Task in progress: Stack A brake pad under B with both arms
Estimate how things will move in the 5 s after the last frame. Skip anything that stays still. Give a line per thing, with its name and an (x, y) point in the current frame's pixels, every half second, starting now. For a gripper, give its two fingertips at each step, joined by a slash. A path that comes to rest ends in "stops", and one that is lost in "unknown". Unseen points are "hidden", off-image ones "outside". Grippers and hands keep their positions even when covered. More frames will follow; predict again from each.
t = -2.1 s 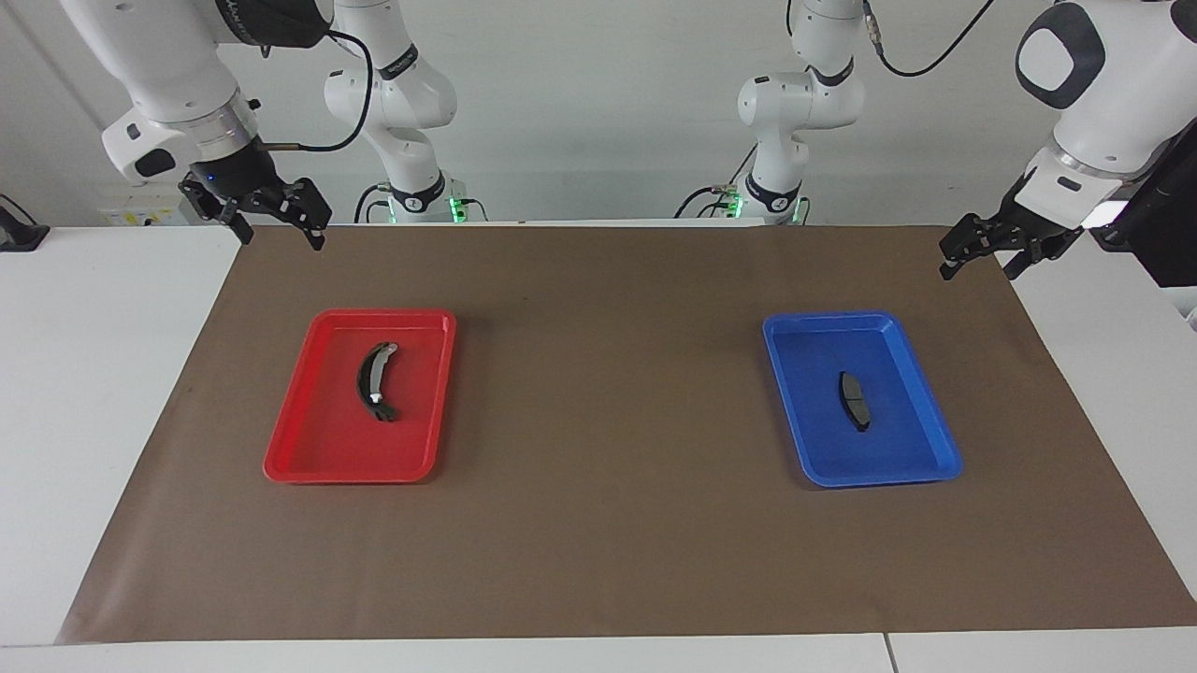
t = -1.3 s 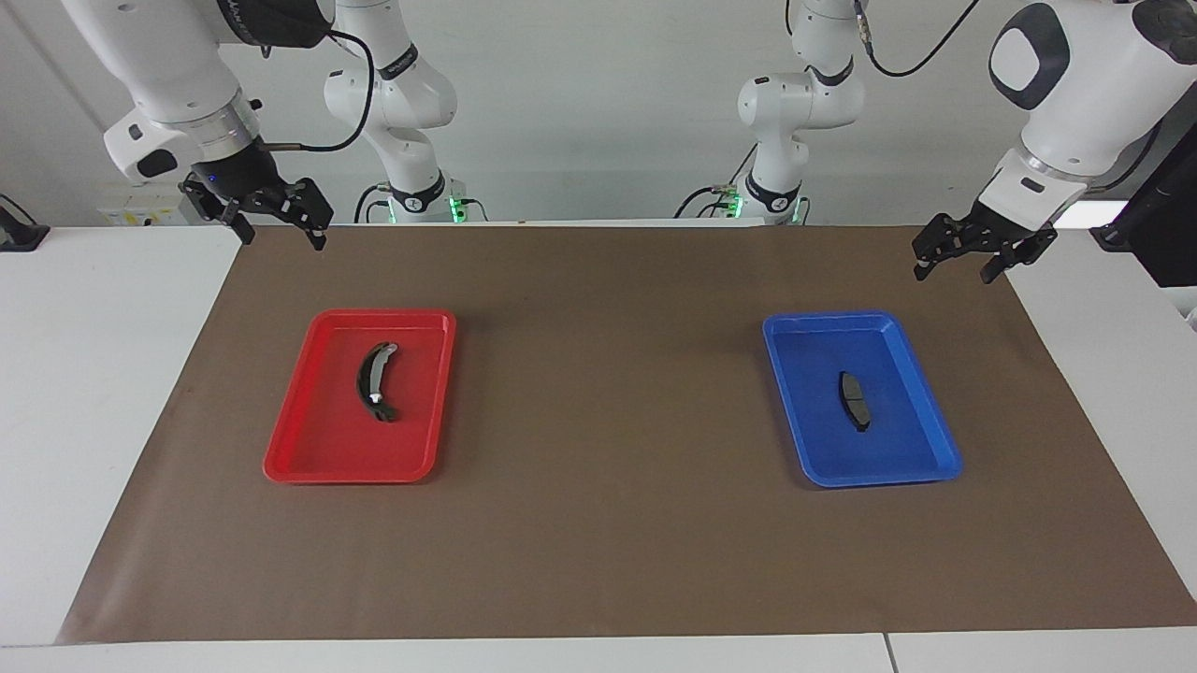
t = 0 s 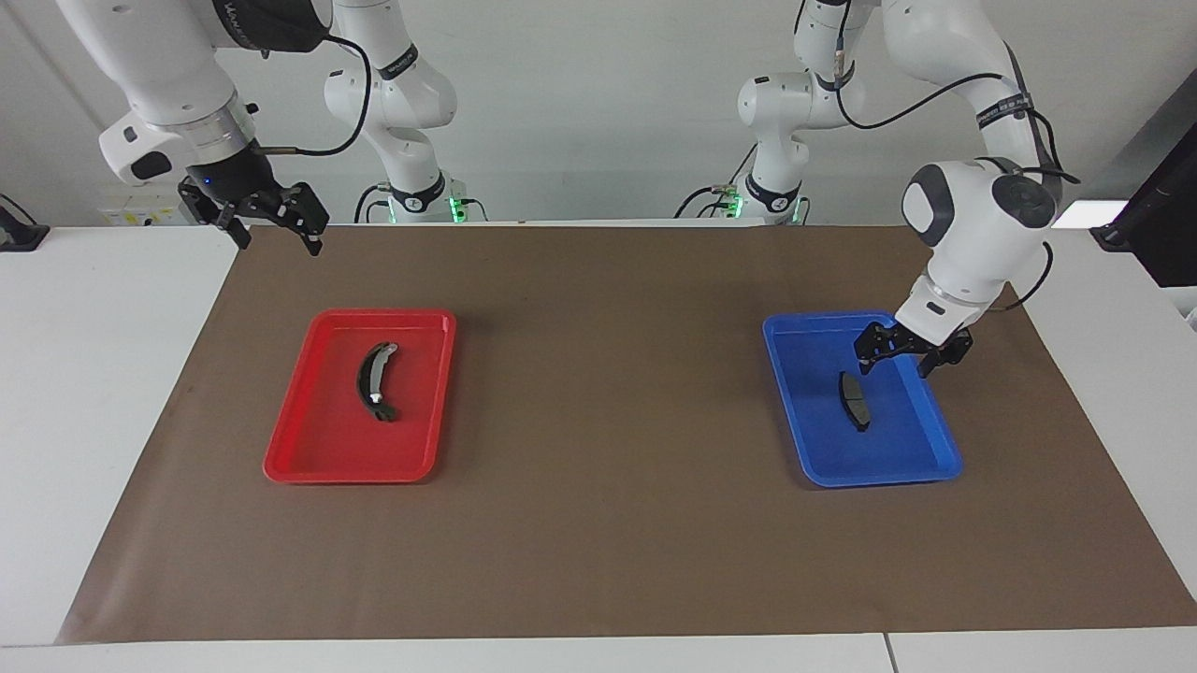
flat dark brake pad: (855, 400) (855, 400) (855, 399) (854, 387) (795, 378) (670, 377) (617, 381) stops
curved grey brake shoe: (376, 381) (376, 381) (376, 381) (376, 381) (376, 381) (376, 381) (372, 378) (372, 372) (481, 365) (582, 376) (606, 380)
robot's left gripper: (867, 372)/(921, 374) (844, 379)/(889, 379) (827, 392)/(869, 391) (840, 392)/(859, 391) (786, 366)/(808, 365) (649, 365)/(669, 366) (602, 374)/(623, 377) (625, 372)/(676, 377) (744, 336)/(798, 341) (861, 320)/(916, 318) (910, 265)/(970, 263)
robot's right gripper: (247, 244)/(313, 251) (292, 318)/(351, 319) (341, 375)/(395, 370) (343, 387)/(394, 381) (349, 389)/(395, 383) (360, 388)/(389, 385) (362, 387)/(385, 384) (359, 374)/(384, 372) (469, 368)/(493, 366) (564, 377)/(587, 376) (586, 386)/(609, 384)

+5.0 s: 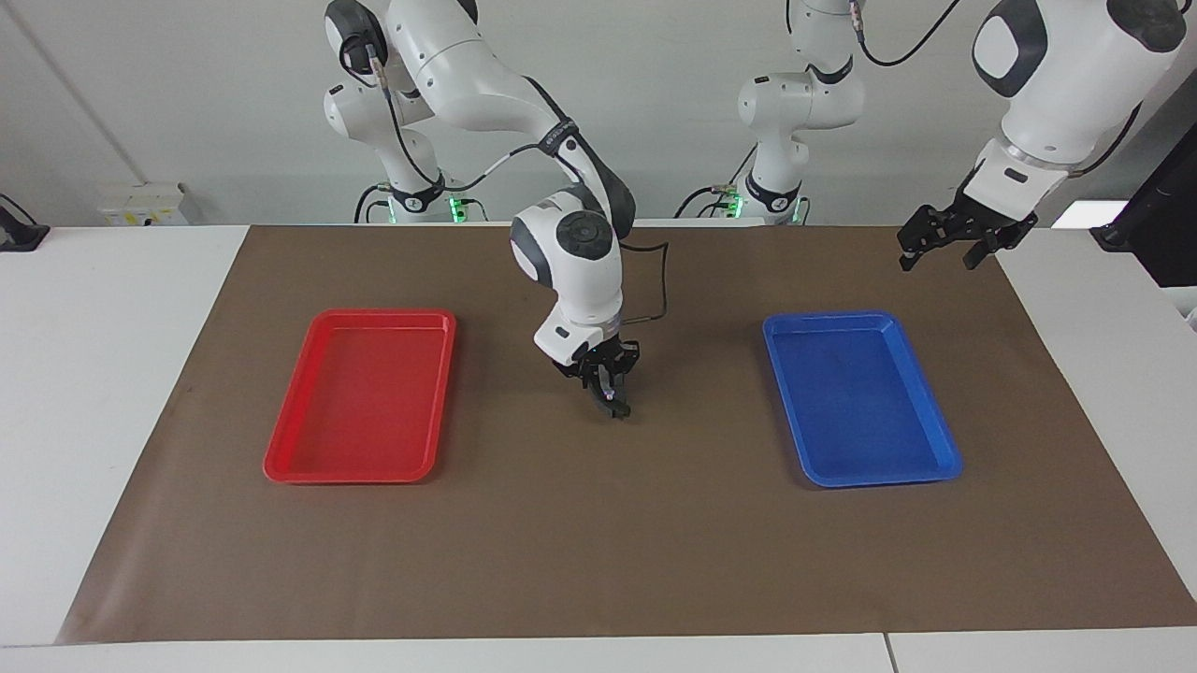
robot's right gripper: (586, 386)/(609, 384) (589, 391)/(611, 389) (589, 392)/(611, 390) (589, 391)/(614, 389) (554, 375)/(607, 373) (408, 340)/(469, 348) (293, 299)/(353, 313) (237, 238)/(301, 250) (238, 244)/(301, 256) (249, 239)/(314, 249) (255, 237)/(321, 246)

